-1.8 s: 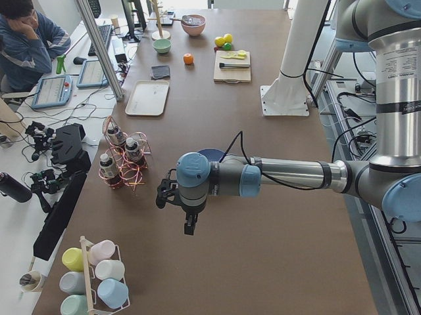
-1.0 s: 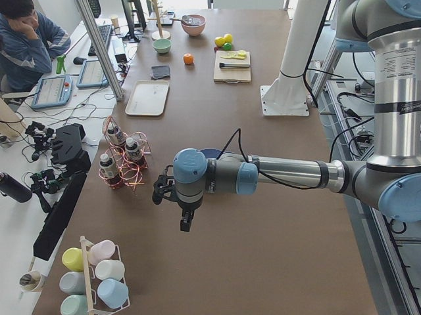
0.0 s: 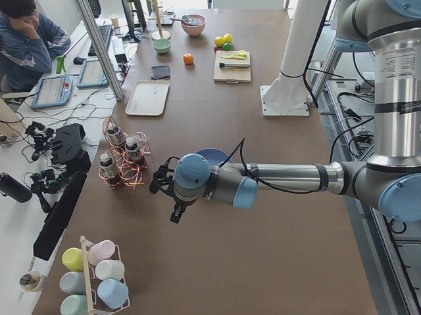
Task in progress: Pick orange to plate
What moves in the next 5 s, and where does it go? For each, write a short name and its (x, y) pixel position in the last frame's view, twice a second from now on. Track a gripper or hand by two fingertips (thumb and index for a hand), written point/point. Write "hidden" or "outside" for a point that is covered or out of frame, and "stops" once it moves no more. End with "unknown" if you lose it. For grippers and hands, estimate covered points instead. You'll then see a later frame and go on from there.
blue plate: (211, 168) (211, 168) (211, 168) (211, 168) (212, 165) (208, 152) (201, 128) (194, 103) (197, 100) (200, 97) (201, 96)
robot's left gripper: (177, 215)/(187, 193) (170, 195)/(179, 174) (187, 189)/(192, 171) (199, 193)/(203, 177) (204, 189)/(206, 181) (205, 177)/(205, 176) (191, 144)/(192, 143) (195, 117)/(195, 116) (201, 110)/(201, 110) (198, 111)/(198, 103) (184, 127)/(187, 112)
robot's right gripper: (212, 6)/(212, 3) (209, 7)/(209, 3) (208, 16)/(208, 10) stops

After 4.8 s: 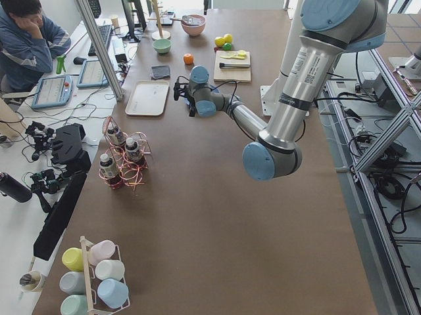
orange: (188, 59) (188, 59) (188, 59) (188, 59) (188, 59) (188, 59) (188, 59) (188, 59) (188, 59) (190, 64) (194, 73)
robot's left gripper: (190, 116)/(191, 101) (174, 149)/(181, 133) (167, 198)/(178, 178) (174, 224)/(183, 201) (176, 228)/(185, 204) (177, 229)/(186, 205) (178, 229)/(187, 206) (178, 229)/(187, 206) (178, 229)/(187, 206) (179, 230)/(188, 207) (181, 231)/(189, 208)
robot's right gripper: (207, 18)/(207, 13) (207, 18)/(207, 13) (206, 20)/(206, 15) (197, 34)/(198, 28) (188, 51)/(189, 45) (188, 59)/(189, 53) (189, 63)/(190, 56) (189, 65)/(190, 58) (190, 66)/(191, 59) (189, 67)/(190, 61) (186, 70)/(189, 64)

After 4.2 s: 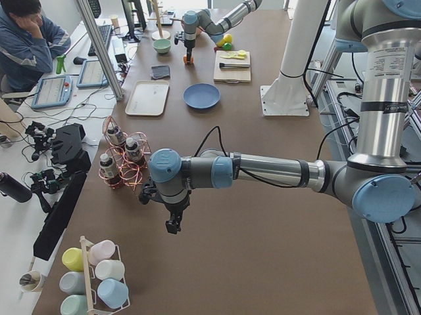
orange: (188, 59) (192, 68) (196, 77) (199, 86) (200, 89) (200, 92) stops
robot's right gripper: (190, 66)/(191, 59) (188, 67)/(189, 61) (187, 77)/(191, 71) (197, 93)/(202, 86) (201, 100)/(205, 93) (200, 100)/(205, 92) (189, 89)/(194, 80) (179, 55)/(181, 46) (187, 23)/(186, 16) (201, 9)/(200, 4) (207, 5)/outside

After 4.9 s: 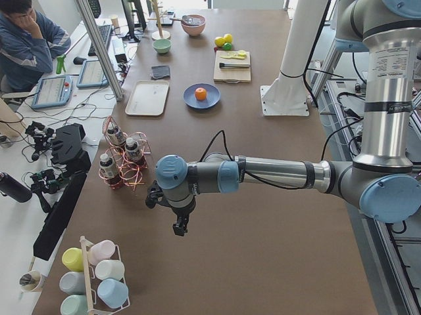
hand on the left: (9, 16)/(18, 15) (14, 17)/(22, 15) (20, 18)/(26, 14) (28, 23)/(33, 20) (45, 41)/(50, 42) (60, 58)/(64, 62) stops
hand on the right: (34, 11)/(27, 15) (33, 14)/(27, 15) (32, 16)/(28, 15) (34, 23)/(32, 21) (44, 42)/(45, 42) (54, 58)/(58, 62) (51, 58)/(55, 61) stops

